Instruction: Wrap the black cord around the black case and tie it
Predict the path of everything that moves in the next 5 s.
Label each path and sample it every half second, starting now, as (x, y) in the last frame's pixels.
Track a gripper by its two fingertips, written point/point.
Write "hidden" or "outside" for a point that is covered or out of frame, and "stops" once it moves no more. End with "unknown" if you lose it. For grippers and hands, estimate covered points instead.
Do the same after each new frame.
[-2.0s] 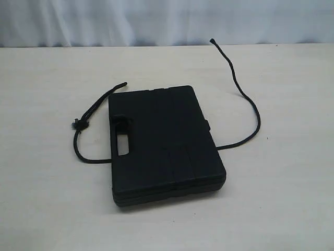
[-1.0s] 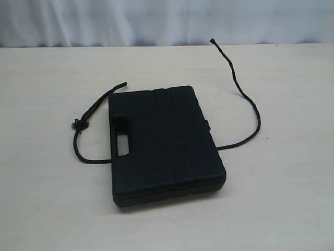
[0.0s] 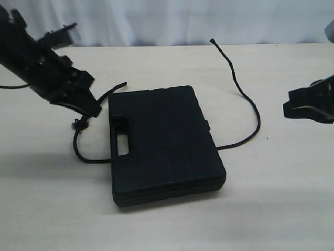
black plastic case: (164, 145) (164, 145) (171, 150) (187, 141) (190, 123) (196, 109) (194, 103) (192, 100) (191, 99) (189, 96) (189, 95)
black cord: (166, 123) (166, 123) (170, 121) (171, 119) (168, 115) (167, 110) (167, 108) (167, 107) (166, 108) (164, 107) (164, 107)
robot's left gripper: (96, 116)/(101, 116) (101, 132)/(117, 134) (121, 145)/(132, 146) (152, 114)/(161, 110) (162, 91)/(170, 84) (168, 80)/(175, 71) (170, 74)/(176, 63) (170, 73)/(176, 62) (170, 69)/(177, 59) (165, 63)/(181, 53) (64, 75)/(82, 84)
robot's right gripper: (283, 111)/(285, 111) (276, 112)/(279, 111) (273, 109)/(276, 108) (233, 129)/(235, 127) (238, 107)/(239, 102) (225, 154)/(247, 119) (191, 164)/(229, 112) (182, 132)/(223, 98) (185, 127)/(211, 104) (185, 121)/(213, 100) (186, 121)/(214, 101)

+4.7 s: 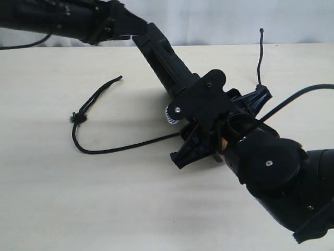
black plastic case: (188, 95) (189, 95) (189, 95) (191, 92) (194, 89) (194, 88) (192, 88) (189, 89) (184, 91) (178, 94) (176, 94)
black cord: (163, 107) (164, 107) (164, 106) (163, 103) (164, 97) (175, 95) (180, 95) (182, 94) (184, 93) (186, 96) (187, 96)
robot's left gripper: (134, 35)/(150, 30) (61, 114)/(77, 123) (73, 109)/(90, 116) (84, 122)/(88, 123) (68, 96)/(72, 101) (90, 87)/(92, 93) (101, 73)/(103, 80) (134, 96)/(135, 102) (153, 71)/(155, 77) (154, 80)/(156, 86) (154, 78)/(155, 84)
robot's right gripper: (186, 121)/(213, 100) (187, 122)/(215, 102) (188, 122)/(216, 102) (188, 122)/(217, 103) (197, 111)/(227, 100) (193, 111)/(223, 100) (192, 112)/(222, 100) (186, 117)/(215, 103) (184, 119)/(212, 104) (171, 132)/(206, 112) (160, 117)/(210, 100)

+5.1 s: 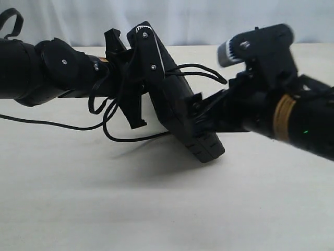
black plastic case: (176, 94) (176, 94) (176, 94) (176, 94) (181, 93) (167, 108) (154, 123) (146, 132) stops
black cord: (187, 96) (187, 96) (187, 96) (186, 97) (187, 92) (186, 96) (184, 101) (184, 102) (182, 101) (181, 99) (182, 97)
robot's left gripper: (154, 78)/(155, 84) (154, 78)/(155, 84) (154, 78)/(155, 84) (154, 78)/(155, 84) (150, 58)/(157, 74) (154, 73)/(166, 97) (157, 66)/(172, 87) (171, 65)/(186, 84) (159, 65)/(167, 71) (166, 70)/(166, 71) (165, 62)/(165, 62)
robot's right gripper: (177, 99)/(229, 83) (245, 33)/(273, 36) (219, 74)/(236, 87) (207, 74)/(220, 89) (205, 70)/(206, 71) (211, 60)/(213, 61) (193, 78)/(195, 79) (197, 75)/(198, 75) (198, 79)/(199, 79) (211, 59)/(233, 61) (260, 52)/(283, 53)

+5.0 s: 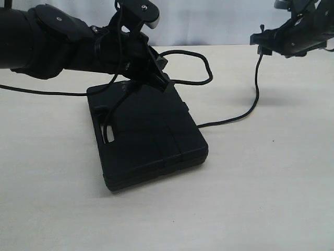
black cord: (182, 97) (182, 97) (180, 103) (177, 111) (179, 104) (177, 100) (175, 99) stops
robot's left gripper: (165, 62)/(165, 62) (165, 62)/(166, 63) (161, 67)/(162, 68) (159, 80)/(159, 80) (171, 68)/(171, 68) (169, 69)/(173, 72) (167, 65)/(180, 76) (154, 45)/(166, 63) (166, 62)/(176, 78) (168, 51)/(183, 59) (178, 57)/(192, 60)
robot's right gripper: (260, 52)/(283, 53) (251, 60)/(255, 60) (234, 70)/(235, 70) (219, 125)/(219, 123) (193, 120)/(194, 118) (186, 103)/(187, 101) (170, 95)/(171, 93) stops

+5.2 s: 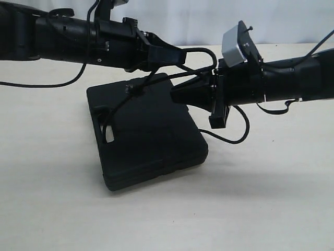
black plastic case: (146, 132) (146, 132) (146, 132) (146, 132) (146, 132) (146, 132) (146, 131) (138, 129) (121, 126) (115, 125) (111, 128)
black cord: (173, 98) (176, 96) (178, 92) (180, 92) (185, 93) (187, 106) (192, 107) (190, 110) (186, 117) (184, 125) (181, 128)
robot's left gripper: (183, 57)/(187, 58) (186, 36)/(186, 36) outside outside outside (95, 73)/(115, 86) (82, 130)/(107, 131) (102, 128)/(111, 128) (71, 97)/(80, 97) (70, 106)/(79, 105) (70, 107)/(79, 106)
robot's right gripper: (170, 95)/(171, 93) (205, 89)/(222, 74) (205, 71)/(222, 49) (185, 68)/(194, 55) (196, 53)/(198, 51) (259, 8)/(261, 7) (242, 38)/(244, 37) (268, 33)/(270, 33) outside outside (284, 67)/(301, 61)

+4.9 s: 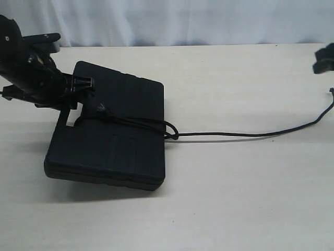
black plastic case: (111, 128) (111, 128) (111, 128) (119, 129) (130, 130) stops
black cord: (181, 128) (181, 128) (181, 128) (187, 126) (194, 125) (194, 126) (192, 124) stops
robot's left gripper: (70, 107)/(79, 106) (69, 107)/(78, 107) (69, 107)/(78, 107) (69, 109)/(78, 109) (83, 124)/(91, 123) (89, 121)/(96, 119) (81, 97)/(101, 94) (68, 103)/(69, 103) (17, 103)/(18, 103) outside outside
robot's right gripper: (314, 72)/outside (207, 135)/(207, 118) (194, 145)/(194, 132) (207, 126)/(207, 124) (237, 129)/(238, 128) (238, 135)/(240, 134) (231, 119)/(253, 115) (256, 90)/(258, 90) (304, 124)/(306, 123) outside outside

